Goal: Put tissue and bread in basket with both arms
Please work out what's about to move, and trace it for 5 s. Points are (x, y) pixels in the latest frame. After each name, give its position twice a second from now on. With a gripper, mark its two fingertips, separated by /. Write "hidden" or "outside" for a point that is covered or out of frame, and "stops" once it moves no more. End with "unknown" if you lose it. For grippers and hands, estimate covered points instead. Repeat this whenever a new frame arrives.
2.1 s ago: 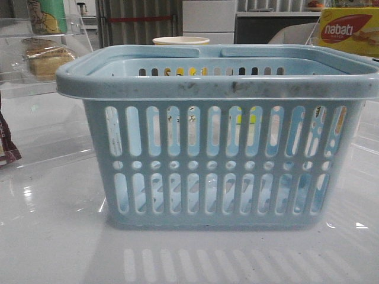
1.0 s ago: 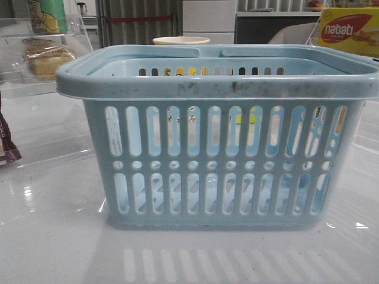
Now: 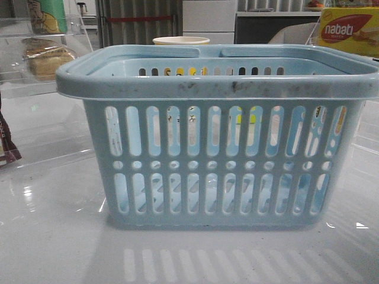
black tissue pack: hidden hidden hidden hidden hidden hidden hidden hidden hidden (271, 54) (279, 183)
right gripper: outside outside outside outside outside outside outside outside outside (243, 4)/(280, 13) (225, 12)/(263, 24)

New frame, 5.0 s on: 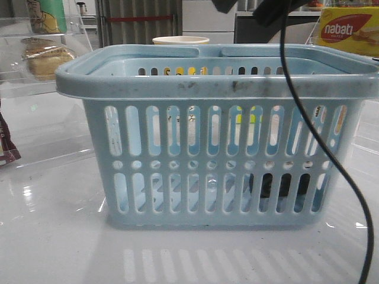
bread in clear wrapper: (49, 59) (49, 59) (49, 59) (50, 59) (51, 58) (51, 48) (75, 31) (141, 12) (176, 80) (166, 178) (166, 182)
black tissue pack: (280, 185) (280, 194) stops
left gripper: outside outside (24, 21)/(28, 9) (32, 37)/(40, 17) (40, 54)/(53, 25) (38, 48)/(47, 27) (31, 33)/(35, 26) outside (165, 73)/(174, 63) outside outside

